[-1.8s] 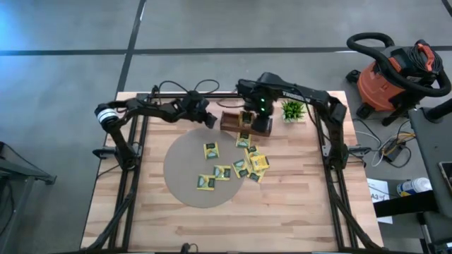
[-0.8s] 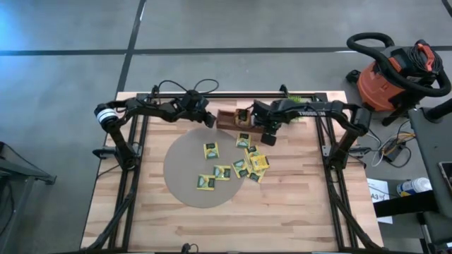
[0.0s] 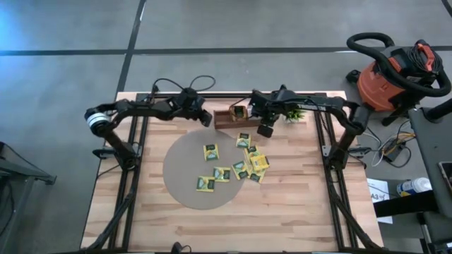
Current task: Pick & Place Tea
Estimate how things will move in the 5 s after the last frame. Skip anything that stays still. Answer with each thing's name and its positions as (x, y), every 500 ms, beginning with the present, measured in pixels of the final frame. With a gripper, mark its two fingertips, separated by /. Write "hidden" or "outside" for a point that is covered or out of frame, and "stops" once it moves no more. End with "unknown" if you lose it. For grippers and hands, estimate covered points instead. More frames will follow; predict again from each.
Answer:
yellow-green tea bag: (211, 152) (211, 152) (214, 152) (218, 152) (220, 152) (221, 152) (222, 153) (220, 153) (220, 152) (220, 139) (221, 127)
robot's left gripper: (210, 115)/(211, 116) (203, 126)/(204, 127) (204, 155)/(206, 157) (210, 151)/(211, 153) (214, 148)/(215, 150) (217, 158)/(218, 159) (217, 159)/(218, 160) (218, 158)/(219, 159) (218, 157)/(219, 159) (217, 156)/(218, 158) (205, 128)/(206, 129)
robot's right gripper: (265, 122)/(266, 120) (258, 144)/(258, 142) (236, 144)/(237, 141) (225, 154)/(226, 151) (226, 151)/(227, 147) (225, 148)/(227, 143) (228, 147)/(231, 143) (225, 150)/(228, 147) (221, 152)/(224, 149) (223, 150)/(223, 150) (225, 114)/(225, 114)

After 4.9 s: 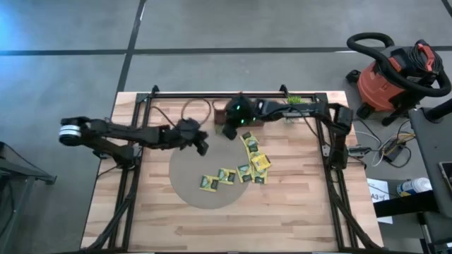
yellow-green tea bag: (221, 129) (223, 119) (224, 112) stops
robot's left gripper: (206, 133)/(208, 135) (204, 122)/(206, 124) (203, 121)/(205, 122) (203, 121)/(205, 122) (204, 122)/(206, 124) (204, 145)/(205, 147) (201, 158)/(201, 161) (199, 175)/(198, 178) (196, 182)/(196, 185) (201, 186)/(200, 189) (204, 187)/(203, 190)
robot's right gripper: (223, 125)/(223, 125) (227, 108)/(227, 108) (226, 109)/(226, 109) (230, 111)/(230, 111) (227, 108)/(228, 106) (231, 116)/(232, 112) (230, 157)/(231, 154) (219, 180)/(223, 177) (216, 188)/(224, 187) (213, 191)/(221, 191) (216, 188)/(223, 187)

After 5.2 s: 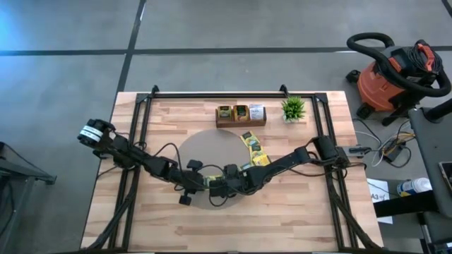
yellow-green tea bag: (213, 182) (212, 181) (212, 180) (210, 176) hidden (225, 113) (225, 113) (225, 113) (225, 114) (225, 114) hidden
robot's left gripper: (204, 187)/(203, 190) (204, 187)/(204, 190) (204, 187)/(204, 190) (206, 182)/(206, 185) (202, 160)/(203, 163) (197, 135)/(198, 138) (196, 124)/(198, 126) (195, 120)/(197, 122) (195, 120)/(197, 122) (201, 130)/(202, 132) (199, 126)/(201, 128)
robot's right gripper: (217, 188)/(224, 187) (218, 187)/(222, 186) (218, 184)/(218, 184) (220, 172)/(220, 172) (224, 124)/(224, 124) (230, 110)/(230, 110) (229, 110)/(229, 110) (228, 111)/(228, 111) (228, 112)/(228, 110) (225, 110)/(226, 106) (230, 122)/(231, 120)

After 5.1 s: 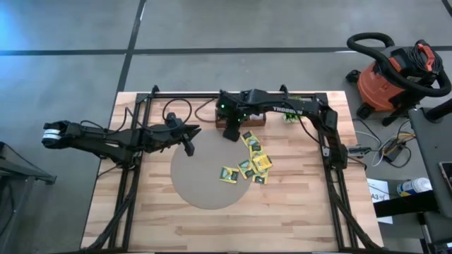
yellow-green tea bag: (247, 169) (247, 169) (247, 169) (247, 169) (247, 169) (247, 169) (247, 169) hidden hidden hidden (241, 161)
robot's left gripper: (199, 126)/(201, 128) (199, 126)/(201, 128) (199, 126)/(201, 128) (199, 126)/(201, 128) (199, 126)/(201, 128) (202, 129)/(203, 131) (208, 133)/(209, 134) (218, 161)/(218, 162) (220, 172)/(220, 174) (222, 177)/(222, 179) (223, 177)/(223, 180)
robot's right gripper: (229, 125)/(230, 123) (234, 150)/(234, 147) (258, 163)/(259, 160) (253, 171)/(254, 169) (256, 169)/(258, 168) (252, 165)/(256, 164) (244, 172)/(248, 171) (233, 185)/(238, 184) (233, 183)/(239, 182) (233, 182)/(239, 181) (233, 176)/(238, 175)

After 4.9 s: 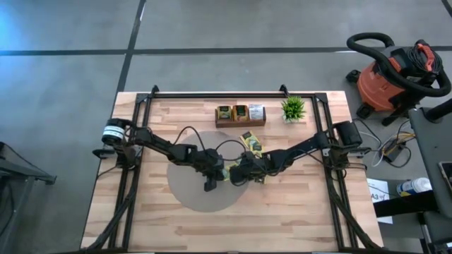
yellow-green tea bag: (229, 173) (229, 171) (230, 168) (230, 166) (230, 165) (230, 165) (228, 162) (224, 159) (222, 139) (224, 112) (224, 112)
robot's left gripper: (223, 177)/(223, 180) (223, 177)/(223, 180) (224, 176)/(224, 179) (224, 176)/(224, 178) (225, 176)/(225, 179) (226, 176)/(226, 179) (226, 176)/(226, 179) (225, 175)/(225, 177) (213, 161)/(214, 163) (208, 155)/(209, 157) (207, 154)/(208, 157)
robot's right gripper: (233, 177)/(238, 176) (233, 173)/(237, 172) (234, 172)/(235, 172) (235, 169)/(238, 168) (235, 169)/(237, 167) (235, 168)/(237, 168) (237, 166)/(237, 166) (231, 164)/(231, 164) (226, 133)/(226, 133) (231, 110)/(231, 110) (226, 112)/(226, 112)

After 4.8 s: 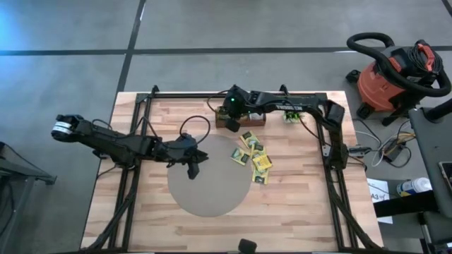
robot's left gripper: (207, 154)/(208, 157) (207, 154)/(208, 157) (207, 154)/(208, 156) (207, 154)/(208, 156) (207, 152)/(208, 155) (205, 138)/(207, 140) (205, 133)/(206, 136) (205, 131)/(206, 134) (205, 131)/(206, 133) (205, 132)/(206, 134) (208, 124)/(209, 127)
robot's right gripper: (228, 113)/(228, 113) (228, 110)/(228, 110) (230, 111)/(230, 111) (230, 112)/(232, 109) (226, 115)/(228, 109) (224, 112)/(225, 107) (222, 108)/(223, 104) (221, 109)/(221, 105) (221, 111)/(221, 108) (220, 109)/(221, 106) (228, 112)/(229, 110)

